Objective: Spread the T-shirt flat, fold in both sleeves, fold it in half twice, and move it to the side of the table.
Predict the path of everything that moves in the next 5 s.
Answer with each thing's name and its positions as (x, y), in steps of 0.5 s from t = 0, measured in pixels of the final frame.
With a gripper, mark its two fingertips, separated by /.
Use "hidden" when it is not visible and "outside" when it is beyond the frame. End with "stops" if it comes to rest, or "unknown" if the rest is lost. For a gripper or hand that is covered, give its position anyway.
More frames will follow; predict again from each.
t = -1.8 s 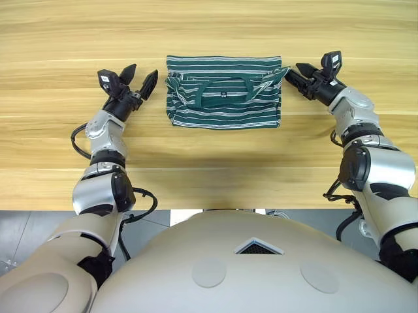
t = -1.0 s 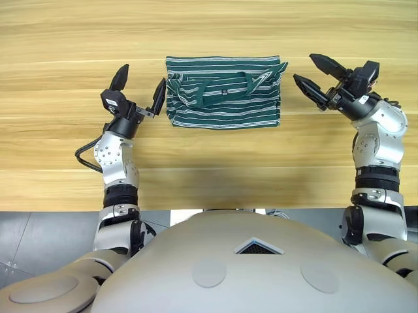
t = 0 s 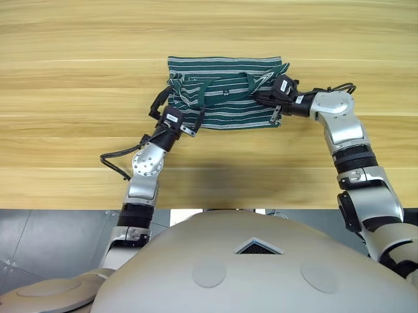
green striped T-shirt: (225, 93) (223, 94) (225, 98) (228, 103) (228, 104) (229, 104) (230, 112) (232, 119) (233, 119) (227, 125) (222, 118)
left gripper: (171, 87)/(204, 109) (174, 93)/(205, 113) (189, 99)/(215, 120) (198, 102)/(223, 126) (166, 81)/(203, 100) (125, 54)/(176, 67) (124, 45)/(178, 59) (142, 45)/(193, 65) (152, 55)/(201, 74) (150, 57)/(199, 76) (149, 59)/(199, 77)
right gripper: (251, 96)/(254, 93) (246, 102)/(248, 100) (235, 82)/(237, 79) (240, 64)/(242, 62) (240, 75)/(242, 73) (236, 92)/(240, 90) (234, 103)/(236, 101) (233, 104)/(234, 102) (244, 92)/(247, 90) (237, 101)/(240, 99) (227, 96)/(229, 94)

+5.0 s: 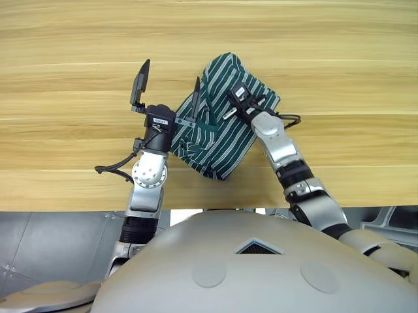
green striped T-shirt: (222, 118) (211, 120) (200, 122) (195, 123) stops
left gripper: (149, 59)/(199, 77) (130, 53)/(181, 67) (110, 47)/(164, 58) (90, 41)/(146, 49) (73, 35)/(133, 41) (82, 35)/(140, 42) (88, 37)/(144, 45) (108, 86)/(141, 108) (134, 133)/(141, 167) (154, 130)/(150, 161) (166, 133)/(159, 163)
right gripper: (227, 96)/(229, 94) (228, 104)/(229, 102) (229, 112)/(229, 109) (225, 130)/(225, 128) (216, 149)/(215, 147) (204, 148)/(204, 145) (171, 153)/(170, 151) (217, 153)/(217, 142) (267, 151)/(267, 133) (250, 157)/(247, 139) (235, 162)/(230, 146)

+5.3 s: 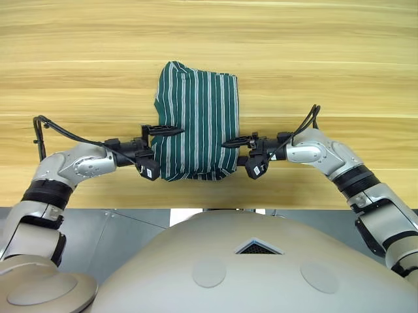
green striped T-shirt: (197, 123) (197, 123) (200, 128) (204, 138) (205, 139) (204, 137) (200, 132) (196, 127) stops
left gripper: (184, 130)/(175, 160) (185, 143)/(179, 156) (182, 155)/(180, 158) (184, 154)/(182, 157) (183, 144)/(182, 148) (181, 138)/(181, 143) (173, 130)/(176, 138) (159, 114)/(169, 124) (140, 96)/(160, 106) (63, 82)/(108, 85) (45, 35)/(86, 34)
right gripper: (225, 162)/(221, 145) (225, 157)/(222, 147) (230, 156)/(228, 150) (240, 155)/(237, 147) (243, 144)/(242, 137) (235, 130)/(235, 123) (234, 120)/(235, 111) (232, 114)/(239, 97) (229, 108)/(241, 83) (244, 74)/(263, 54) (215, 110)/(216, 96)

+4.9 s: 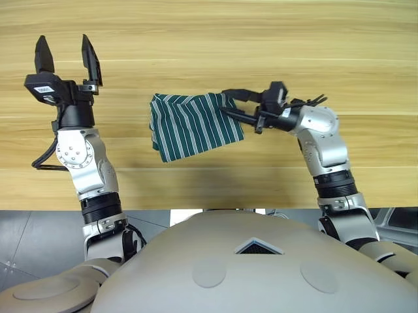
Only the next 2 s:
green striped T-shirt: (196, 125) (196, 125) (201, 115) (225, 93) (300, 80)
left gripper: (42, 35)/(84, 34) (54, 34)/(95, 35) (72, 44)/(112, 46) (77, 43)/(117, 46) (75, 43)/(116, 46)
right gripper: (220, 109)/(222, 92) (192, 115)/(192, 112) (195, 104)/(197, 101) (227, 83)/(229, 80) (309, 75)/(311, 74)

